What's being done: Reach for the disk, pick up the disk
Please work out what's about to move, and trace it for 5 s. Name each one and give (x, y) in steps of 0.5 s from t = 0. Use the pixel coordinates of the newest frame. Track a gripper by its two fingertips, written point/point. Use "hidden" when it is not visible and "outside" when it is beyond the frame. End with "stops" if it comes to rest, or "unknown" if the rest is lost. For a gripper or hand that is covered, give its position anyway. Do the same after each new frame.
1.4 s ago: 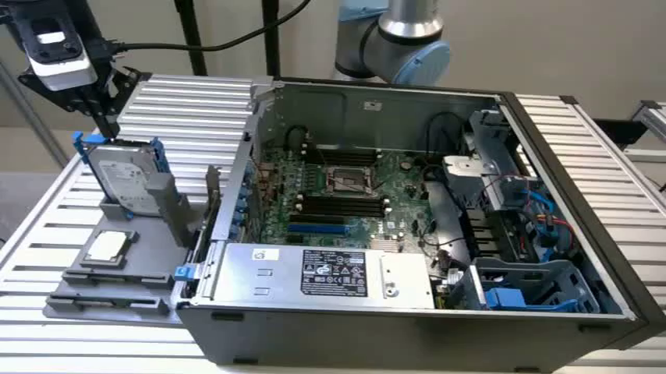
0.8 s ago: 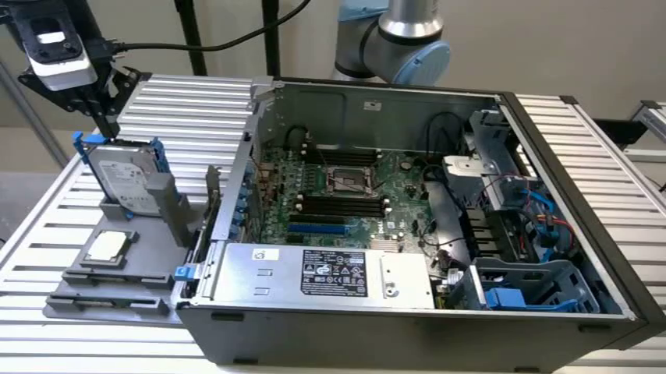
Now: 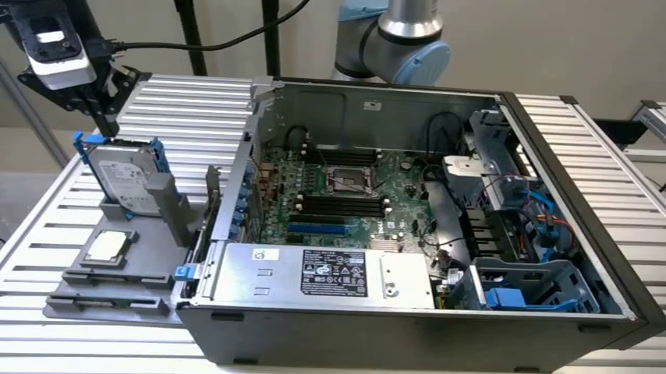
gripper: (113, 133)/(113, 133) (106, 129)/(106, 129) (97, 128)/(96, 128) stops

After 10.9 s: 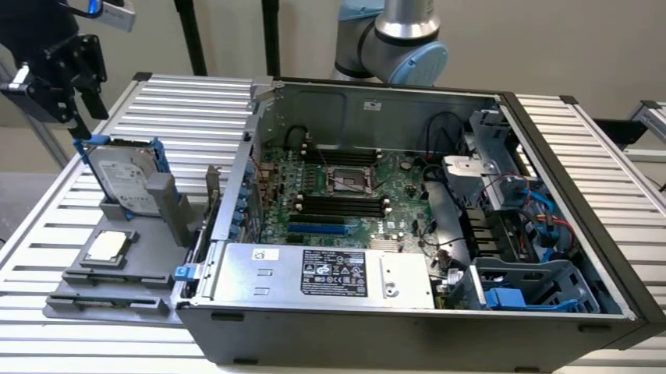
gripper: (100, 120)/(86, 136) (102, 120)/(86, 140) (104, 125)/(87, 145) (105, 130)/(90, 150) (108, 135)/(92, 156) (109, 140)/(94, 161) (110, 143)/(96, 164) (111, 144)/(97, 166) stops

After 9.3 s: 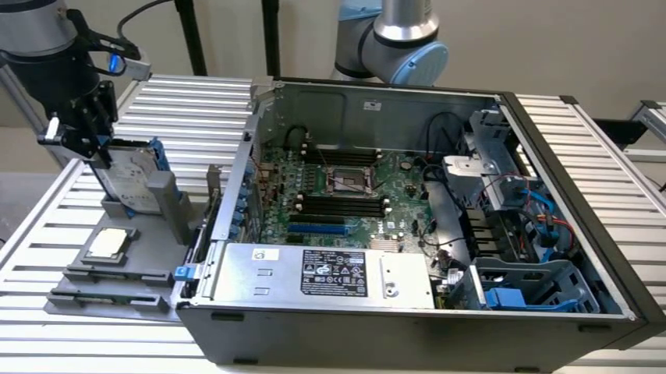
hard disk in blue caddy: (132, 178) (132, 178) (132, 179) (131, 179) (130, 176) (126, 168) (122, 160) (118, 151) (113, 140) (113, 126) (116, 112)
gripper: (111, 155)/(105, 166) (110, 156)/(103, 168) (110, 157)/(103, 168) (110, 157)/(103, 168) (110, 157)/(103, 168) (107, 151)/(100, 162) (101, 140)/(93, 151) (94, 127)/(86, 138) (87, 113)/(79, 124) (83, 98)/(74, 109) (86, 83)/(77, 94)

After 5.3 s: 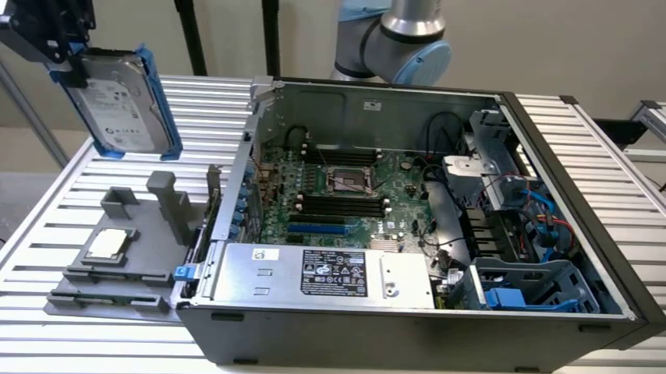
hard disk in blue caddy: (119, 103) (124, 89) (133, 80) (145, 78) (157, 75) (169, 73) (186, 73) (207, 76) (227, 78) (248, 81) (273, 84)
gripper: (89, 73)/(80, 84) (97, 57)/(87, 68) (102, 46)/(93, 57) (110, 40)/(100, 51) (118, 35)/(109, 46) (135, 34)/(126, 46) (155, 35)/(147, 46) (176, 37)/(168, 49) (197, 40)/(191, 52) (220, 44)/(214, 56) (243, 48)/(239, 61)

